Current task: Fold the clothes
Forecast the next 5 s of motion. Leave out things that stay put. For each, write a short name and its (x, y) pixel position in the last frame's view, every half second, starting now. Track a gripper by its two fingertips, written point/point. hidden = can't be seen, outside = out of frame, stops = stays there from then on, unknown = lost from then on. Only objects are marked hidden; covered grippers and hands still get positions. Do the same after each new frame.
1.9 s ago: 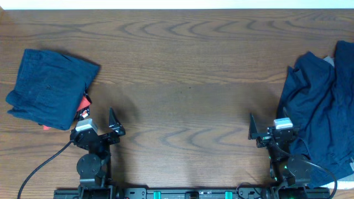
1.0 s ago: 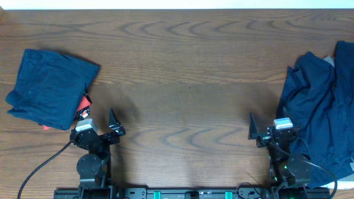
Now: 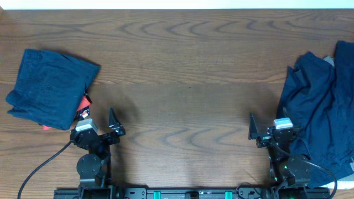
navy blue shorts: (325, 113) (325, 113) (325, 113) (325, 113) (325, 113) (325, 111) (312, 96) (262, 77) (248, 74) stops
grey shorts: (330, 122) (330, 122) (330, 122) (330, 122) (330, 122) (329, 121) (326, 119) (318, 114) stops
robot's left gripper: (83, 117)/(111, 109) (83, 117)/(111, 109) (86, 116)/(113, 110) (88, 119)/(117, 113) (93, 119)/(121, 113) (95, 120)/(122, 114) (95, 120)/(122, 114) (94, 115)/(122, 109) (95, 114)/(121, 103) (136, 102)/(157, 92) (186, 110)/(204, 102)
robot's right gripper: (251, 113)/(282, 109) (251, 113)/(282, 109) (249, 113)/(280, 108) (266, 104)/(299, 106) (266, 97)/(296, 100) (290, 113)/(294, 115) (313, 51)/(313, 51) (222, 26)/(229, 25) (252, 71)/(280, 78) (302, 95)/(327, 112) (303, 98)/(328, 117)

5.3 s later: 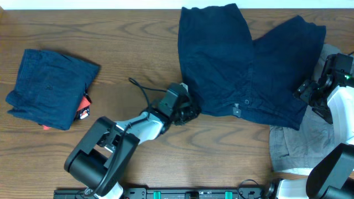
navy blue shorts: (247, 74) (211, 72) (166, 71) (166, 71) (166, 76) (164, 80) (162, 79) (162, 79) (185, 85) (223, 93) (223, 93)
grey shorts: (316, 113) (308, 113) (299, 109) (299, 109) (310, 117) (321, 124) stops
robot's left gripper: (200, 109)/(200, 109) (124, 69)/(125, 67) (137, 115)/(150, 96) (160, 135)/(177, 124) (165, 139)/(165, 139) (149, 144)/(149, 143) (146, 142)/(147, 142) (146, 143)/(147, 142) (147, 151)/(147, 151) (151, 142)/(152, 142) (163, 115)/(164, 115)
robot's right gripper: (303, 98)/(327, 117) (299, 94)/(323, 112) (280, 86)/(287, 88) (252, 89)/(262, 90) (275, 90)/(290, 95) (304, 92)/(323, 110) (254, 92)/(275, 102) (248, 99)/(249, 99) (279, 91)/(279, 91) (311, 89)/(311, 89) (303, 94)/(303, 94)

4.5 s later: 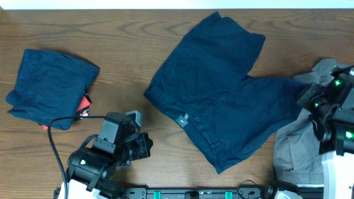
navy blue shorts: (223, 93) (223, 93) (221, 89) (219, 85) (216, 81) (212, 78) (209, 74) stops
robot's left gripper: (151, 142)/(152, 142) (163, 115)/(164, 115) (158, 84)/(158, 84) (143, 79)/(145, 78) (149, 75)/(164, 66) (157, 60)/(158, 59) (142, 91)/(155, 74) (150, 131)/(170, 120) (176, 146)/(197, 135) (180, 143)/(192, 131) (185, 136)/(186, 136)
robot's right gripper: (311, 89)/(311, 89) (303, 94)/(303, 94) (301, 94)/(301, 94) (299, 93)/(299, 93) (296, 95)/(297, 95) (296, 95)/(296, 95) (297, 94)/(297, 94) (294, 93)/(295, 93) stops

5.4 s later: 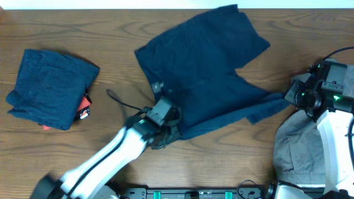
navy blue shorts: (205, 75) (199, 86) (193, 82) (184, 79) (177, 81) (178, 82) (186, 81) (186, 90) (169, 104) (180, 102) (189, 103)
robot's left gripper: (174, 136)/(174, 136) (147, 130)/(147, 130) (128, 105)/(128, 105) (115, 96)/(119, 92) (109, 88)/(124, 75) (115, 111)/(133, 97) (134, 101)/(134, 101) (136, 100)/(137, 100) (136, 82)/(136, 82) (150, 86)/(150, 86) (188, 86)/(189, 86)
robot's right gripper: (292, 94)/(292, 94) (286, 61)/(286, 61) (245, 33)/(245, 33) (220, 33)/(224, 32) (222, 58)/(230, 58) (227, 81)/(238, 81) (236, 65)/(249, 65) (209, 83)/(211, 82) (153, 123)/(155, 121) (201, 92)/(210, 90) (221, 106)/(230, 104)

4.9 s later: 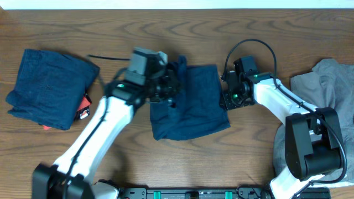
navy blue shorts: (189, 103) (191, 103) (191, 104) (192, 106) (193, 109) (194, 110) (197, 113) (192, 105) (110, 75) (55, 72) (50, 80)
robot's left gripper: (183, 85)/(183, 85) (176, 66)/(187, 62) (157, 71)/(169, 68) (152, 101)/(162, 98) (157, 135)/(164, 132) (148, 90)/(170, 89) (164, 92)/(182, 96) (181, 99)/(181, 99) (90, 47)/(91, 46) (21, 88)/(27, 83) (30, 83)/(51, 66)
robot's right gripper: (221, 105)/(230, 103) (234, 100)/(243, 99) (216, 89)/(226, 86) (198, 129)/(208, 126) (211, 78)/(224, 75) (215, 75)/(231, 71) (216, 79)/(233, 75) (220, 80)/(238, 76) (239, 75)/(258, 75) (239, 76)/(258, 75) (229, 71)/(256, 70)

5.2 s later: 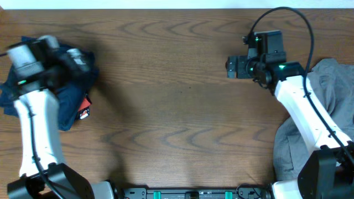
robot's left gripper: (71, 69)/(95, 58) (107, 108)/(134, 104) (78, 120)/(114, 121) (67, 142)/(106, 144) (76, 153)/(112, 153) (80, 160)/(115, 160) (80, 160)/(115, 160) (80, 160)/(115, 160) (80, 160)/(115, 160) (79, 143)/(112, 139) (85, 119)/(114, 113)
robot's right gripper: (230, 63)/(256, 64) (267, 89)/(294, 99) (279, 97)/(311, 103) (268, 135)/(298, 142) (281, 137)/(315, 147) (275, 121)/(308, 126) (257, 111)/(288, 110) stops

